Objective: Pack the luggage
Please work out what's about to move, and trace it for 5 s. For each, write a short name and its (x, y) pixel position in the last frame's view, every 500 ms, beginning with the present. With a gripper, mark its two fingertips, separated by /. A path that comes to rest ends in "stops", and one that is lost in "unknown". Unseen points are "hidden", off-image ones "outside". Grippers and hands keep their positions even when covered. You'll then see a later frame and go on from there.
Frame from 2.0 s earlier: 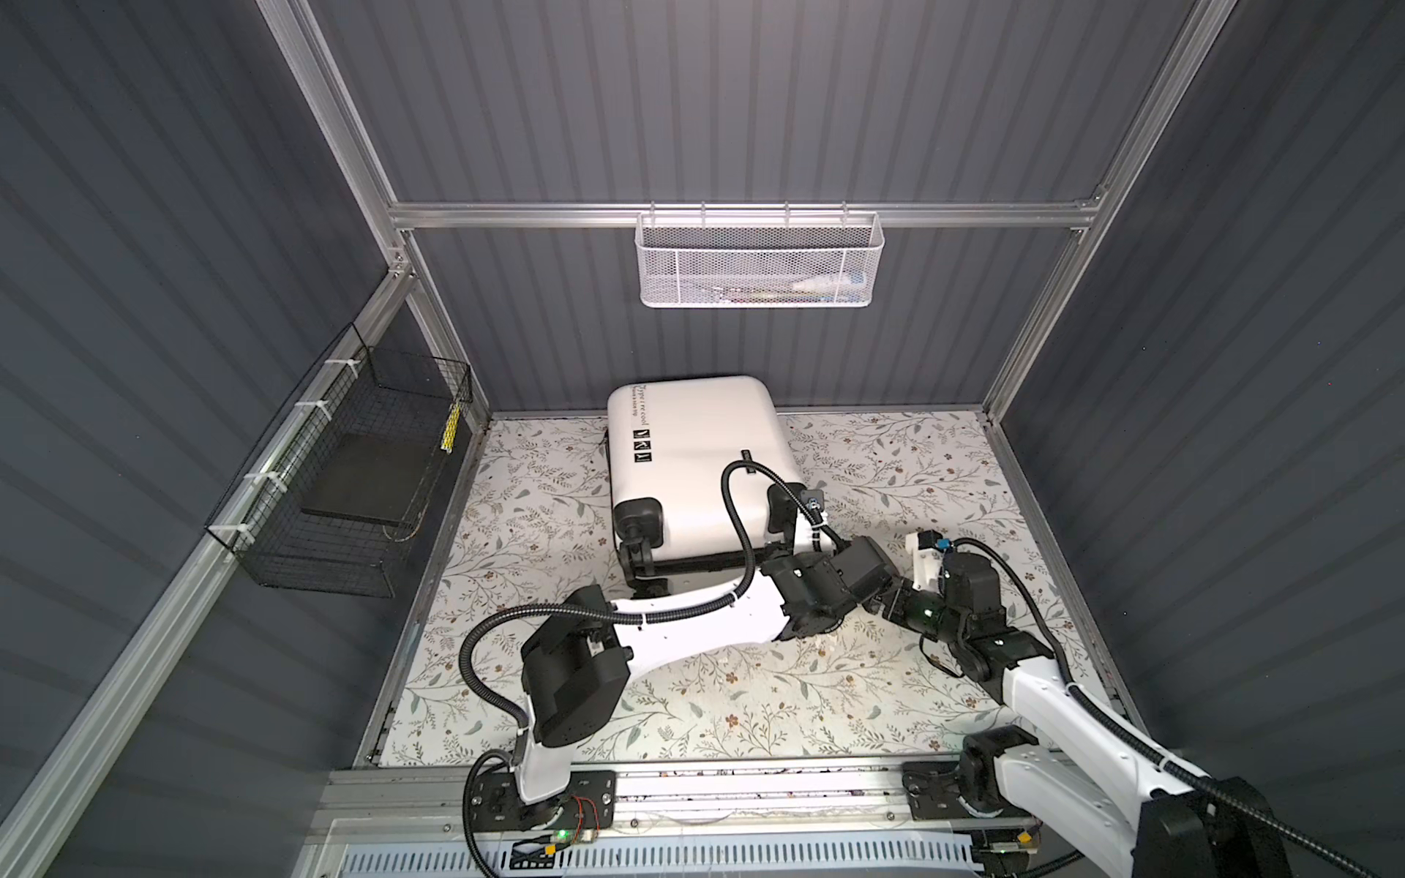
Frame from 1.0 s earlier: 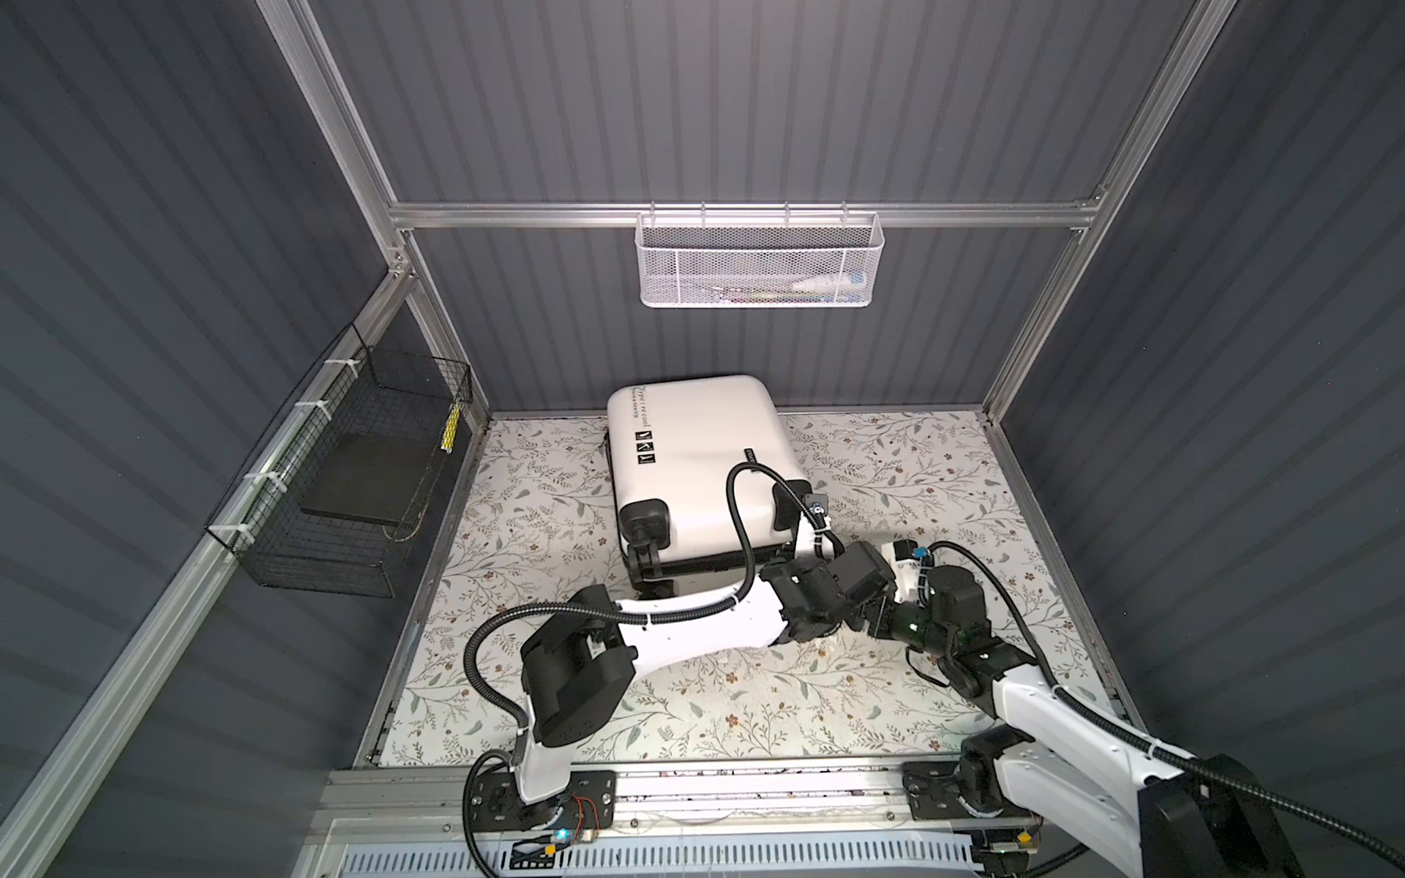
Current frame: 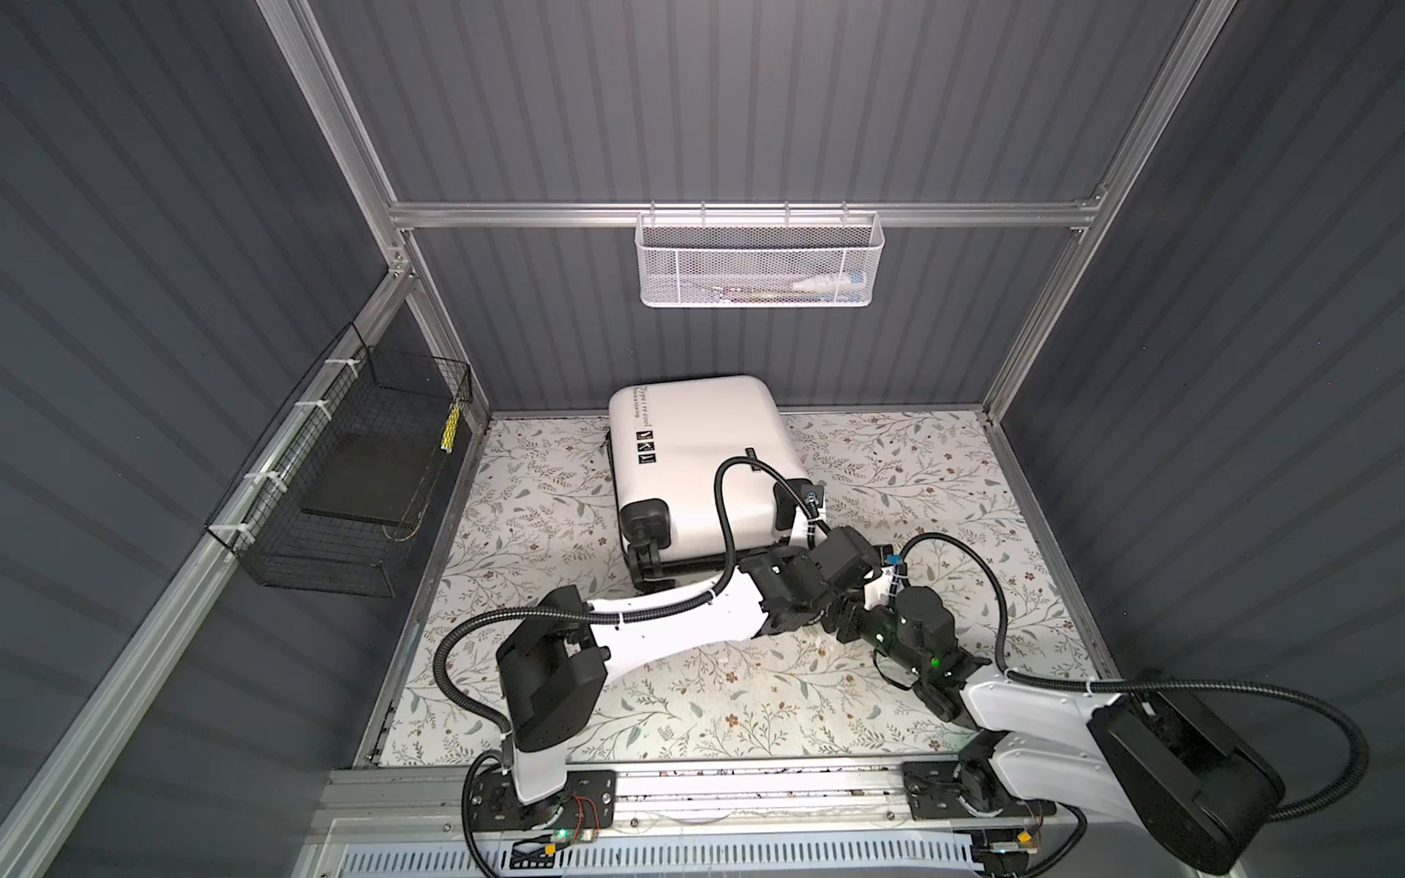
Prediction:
robot's right gripper: (808, 587)/(829, 581) (798, 577)/(818, 571) (790, 560)/(809, 555) (794, 557)/(803, 555) (798, 559)/(798, 559) (790, 560)/(808, 556) (788, 558)/(812, 554) (798, 553)/(814, 552) (805, 554)/(813, 553) (802, 551)/(815, 550) (807, 560)/(807, 560)

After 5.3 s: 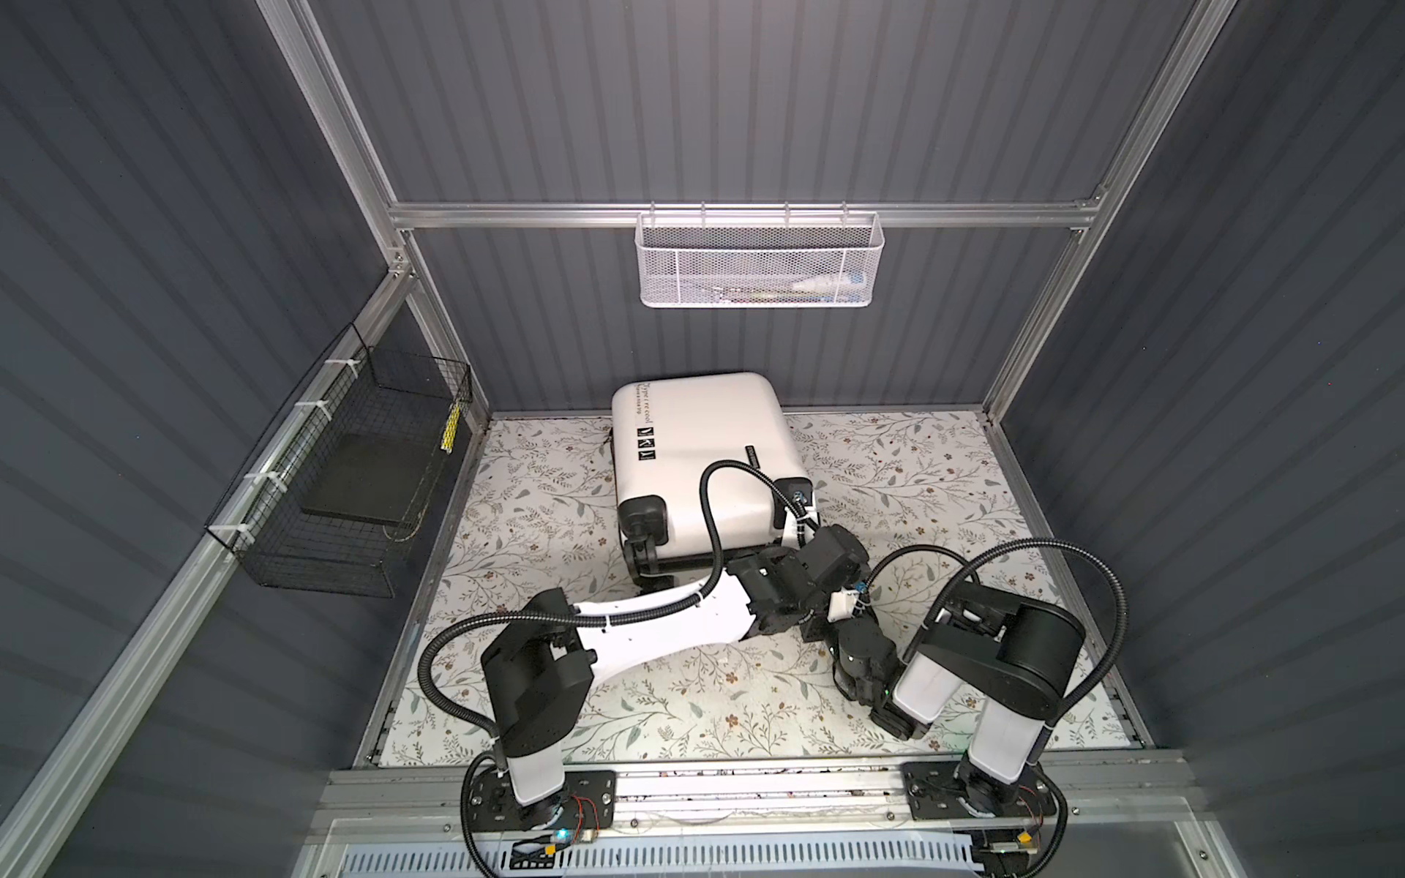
white hard-shell suitcase: (705, 474) (706, 475) (707, 478) (707, 479) (707, 479) (707, 479) (707, 479) (710, 480) (714, 482) (721, 484) (734, 489)
robot's left gripper: (800, 543)/(825, 544) (800, 543)/(826, 544) (798, 550)/(823, 552) (797, 551)/(823, 553) (797, 551)/(823, 553) (797, 551)/(823, 553) (797, 551)/(823, 553) (799, 552)/(825, 554) (803, 555)/(828, 557) (793, 575)/(818, 579) (778, 601)/(801, 608)
robot's right gripper: (812, 576)/(812, 576) (791, 581)/(819, 574) (797, 577)/(817, 569) (789, 568)/(807, 560) (792, 564)/(800, 561) (791, 566)/(791, 566) (792, 565)/(792, 565) (801, 565)/(801, 565) (817, 556)/(817, 556) (819, 541)/(819, 541) (836, 518)/(836, 518)

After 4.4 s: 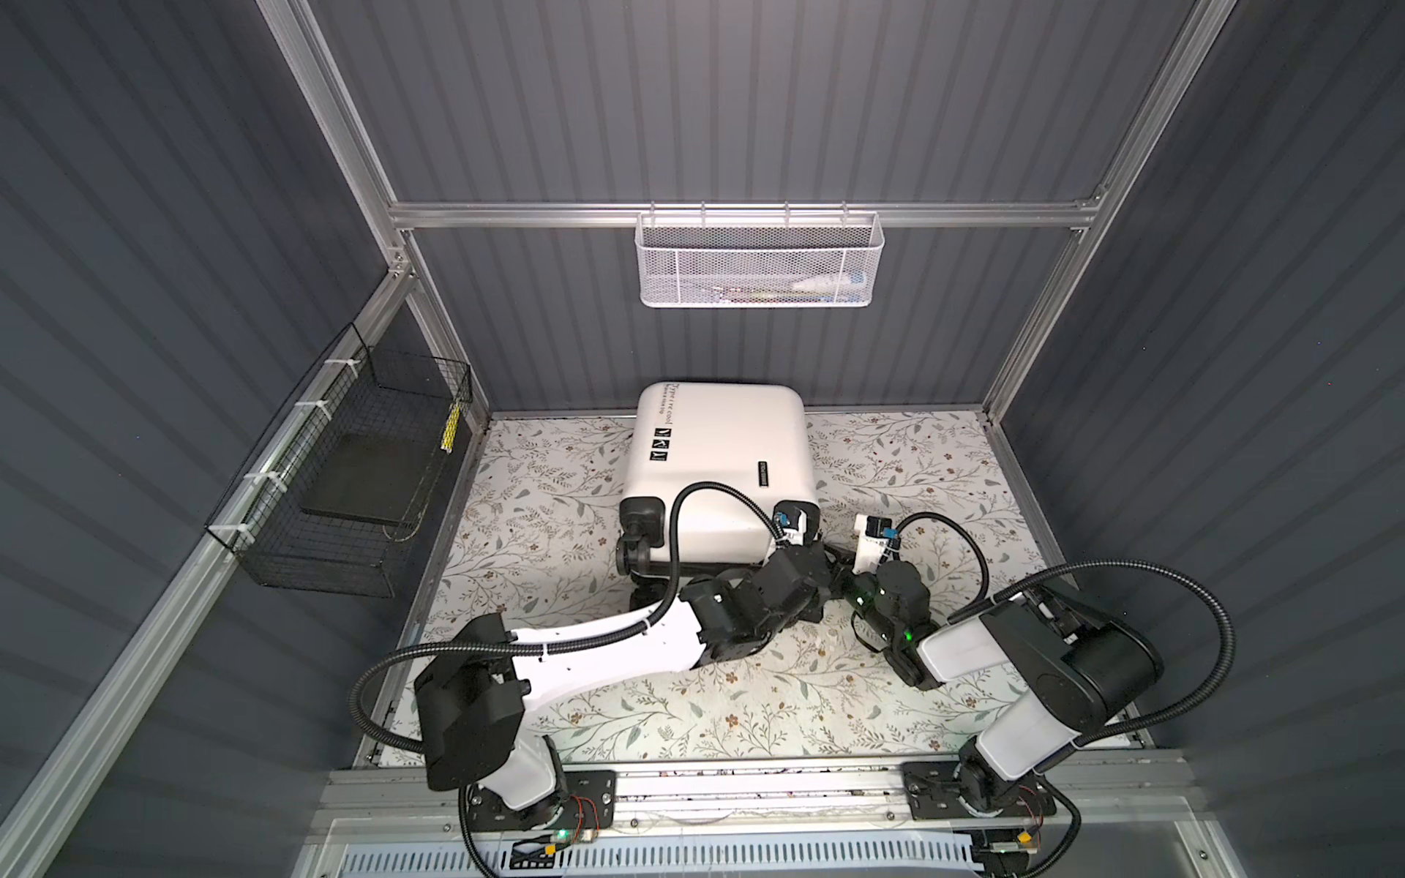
white hard-shell suitcase: (718, 483) (732, 488) (742, 493) (745, 495) (753, 499) (764, 503) (764, 503) (764, 503) (762, 500) stops
robot's left gripper: (796, 569)/(822, 573) (781, 597)/(804, 604) (764, 609)/(785, 616) (756, 612)/(777, 619) (747, 616)/(770, 624) (711, 578)/(772, 592) (650, 555)/(710, 542) (654, 536)/(709, 517) (655, 514)/(704, 493) (652, 495)/(699, 477) (653, 502)/(700, 485)
robot's right gripper: (820, 542)/(820, 542) (830, 525)/(830, 525) (861, 490)/(861, 490) (880, 460)/(880, 460) (888, 486)/(888, 486) (894, 527)/(905, 542) (910, 436)/(933, 456) (862, 415)/(880, 433) (851, 434)/(862, 444) (831, 477)/(845, 484) (868, 412)/(890, 430)

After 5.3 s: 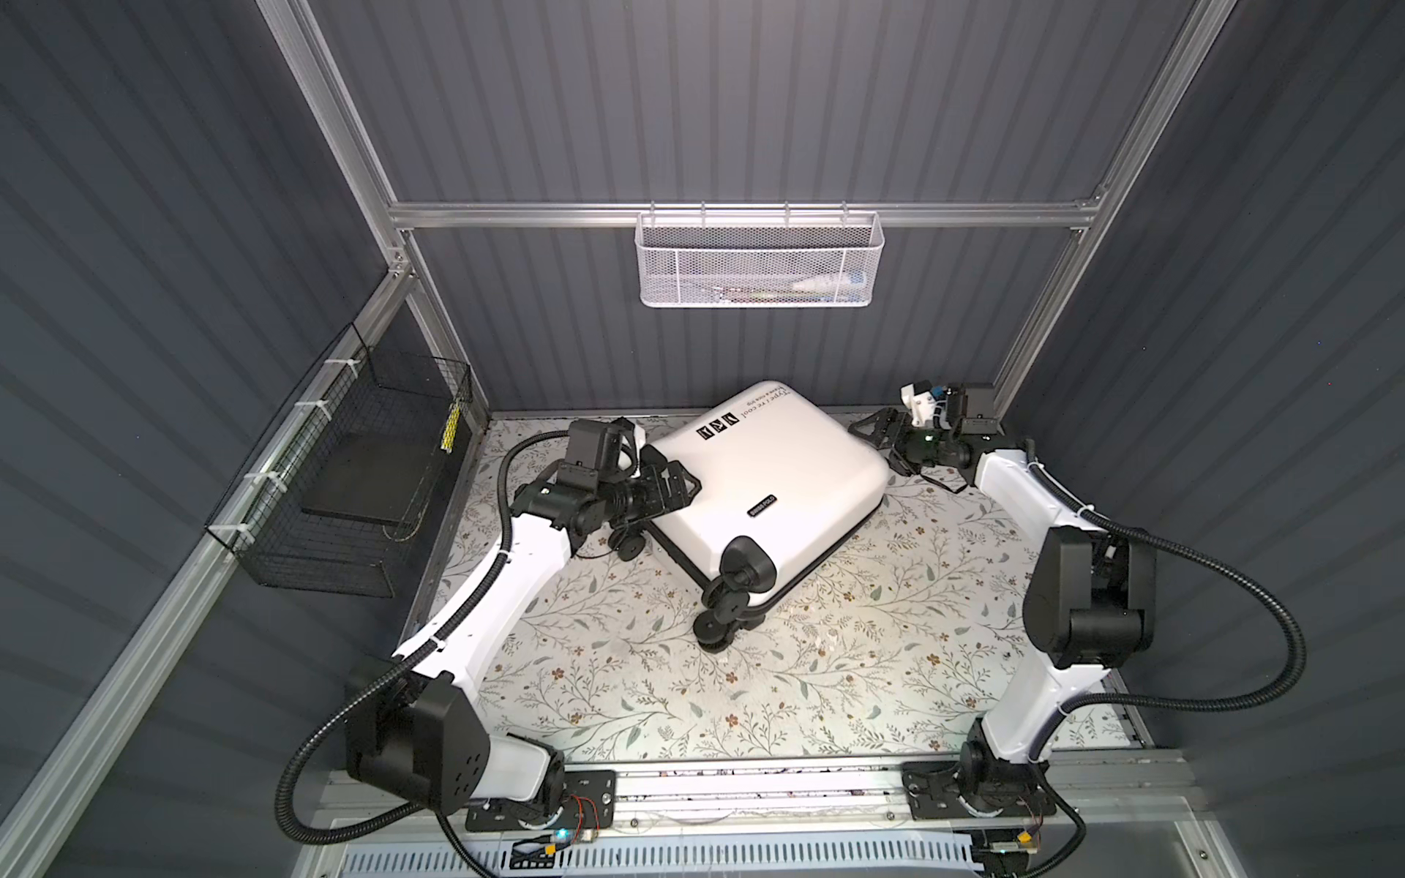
white hard-shell suitcase: (760, 492) (739, 494) (725, 499) (731, 505) (731, 505) (731, 507) (743, 504) (757, 496) (760, 494) stops
robot's left gripper: (654, 504)/(700, 486) (647, 479)/(695, 463) (641, 428)/(687, 417) (638, 411)/(686, 398) (614, 518)/(662, 498) (637, 557)/(682, 537) (642, 530)/(688, 511) (660, 461)/(704, 445) (650, 457)/(695, 445) (650, 521)/(692, 506) (674, 516)/(716, 503)
robot's right gripper: (851, 429)/(870, 446) (853, 463)/(872, 475) (796, 543)/(816, 550) (852, 505)/(876, 518) (861, 423)/(881, 440) (839, 439)/(851, 454) (848, 466)/(861, 477) (843, 519)/(858, 528) (862, 538)/(884, 550) (821, 616)/(838, 622) (781, 605)/(797, 614)

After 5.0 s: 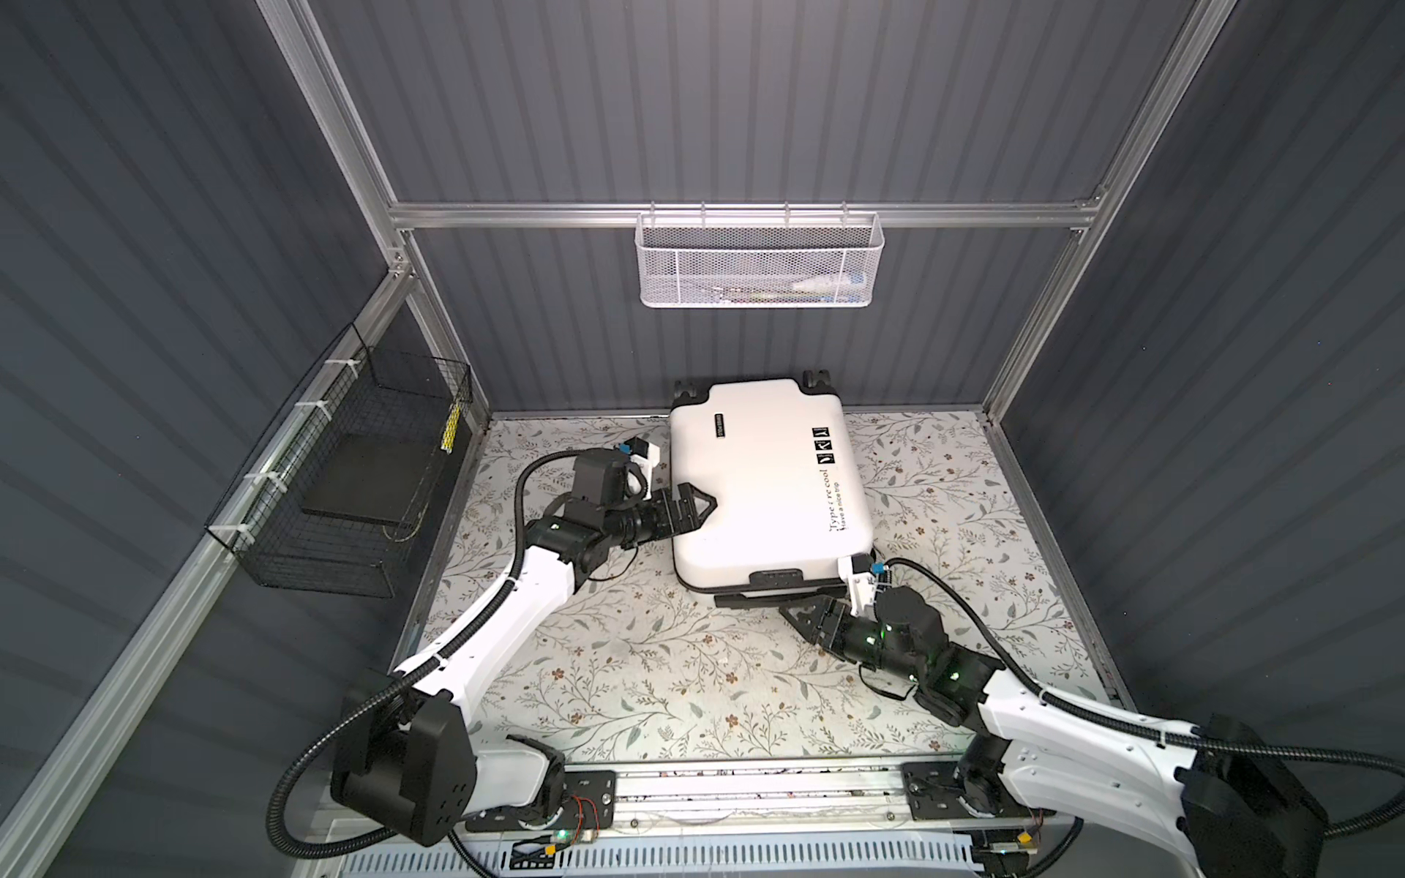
robot's left gripper: (674, 516)/(716, 503) (683, 516)/(724, 501) (707, 521)/(747, 508) (672, 513)/(718, 499) (626, 521)/(672, 501) (624, 539)/(670, 519) (629, 560)/(674, 541) (639, 551)/(681, 531) stops
robot's right gripper: (781, 605)/(797, 614) (804, 573)/(815, 582) (824, 566)/(834, 578) (842, 554)/(851, 568) (827, 553)/(835, 564) (827, 554)/(831, 559) (829, 542)/(836, 553) (814, 549)/(825, 563) (808, 543)/(816, 553) stops

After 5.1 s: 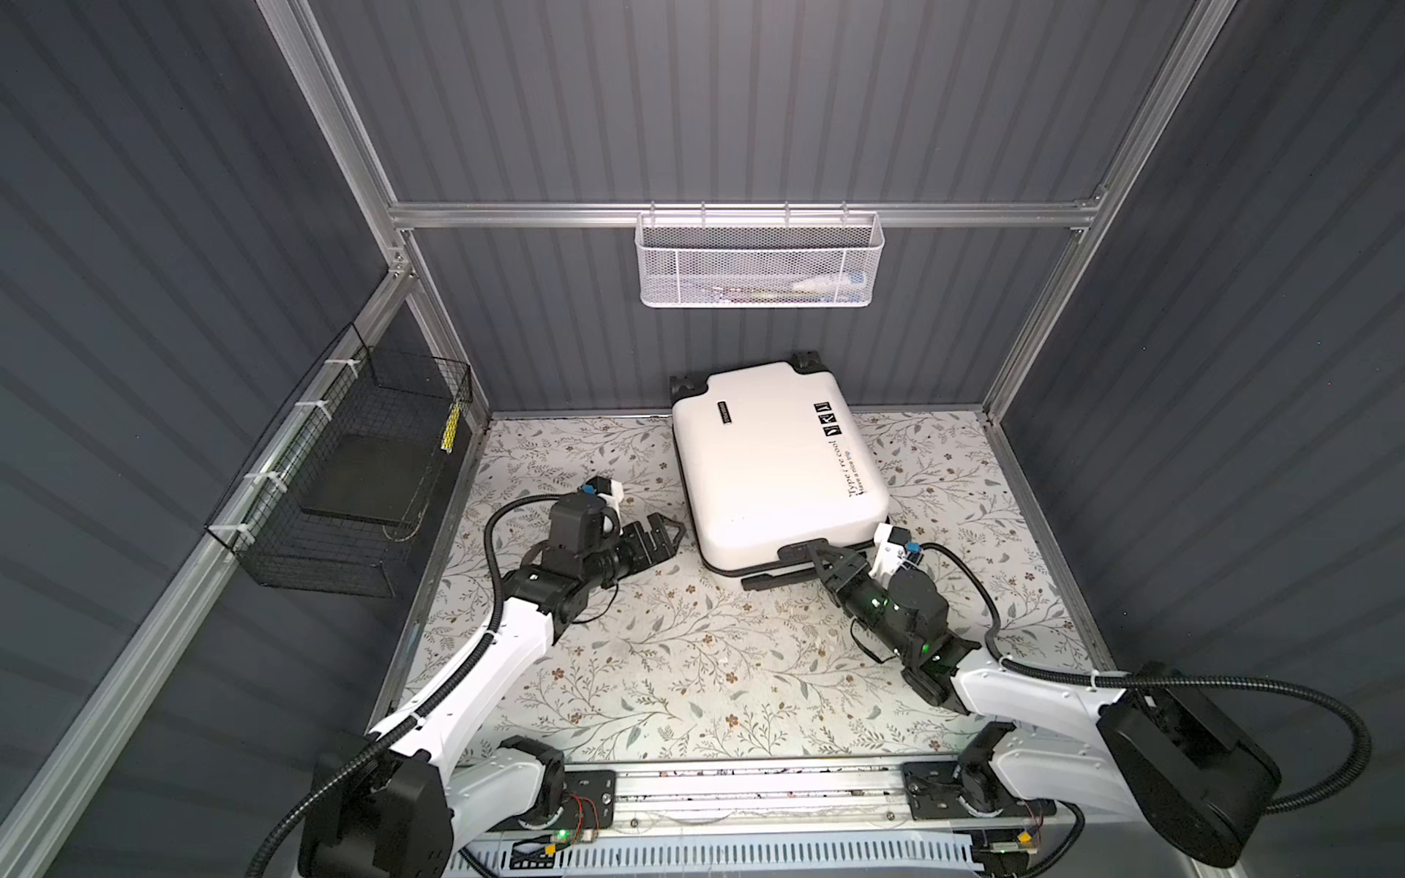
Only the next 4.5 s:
robot's left gripper: (641, 548)/(683, 528) (640, 575)/(682, 557) (652, 605)/(698, 603) (663, 579)/(701, 593) (686, 580)/(707, 593) (698, 572)/(711, 580) (703, 568)/(710, 573) (706, 568)/(707, 569) (701, 576)/(702, 577) (711, 588)/(712, 589)

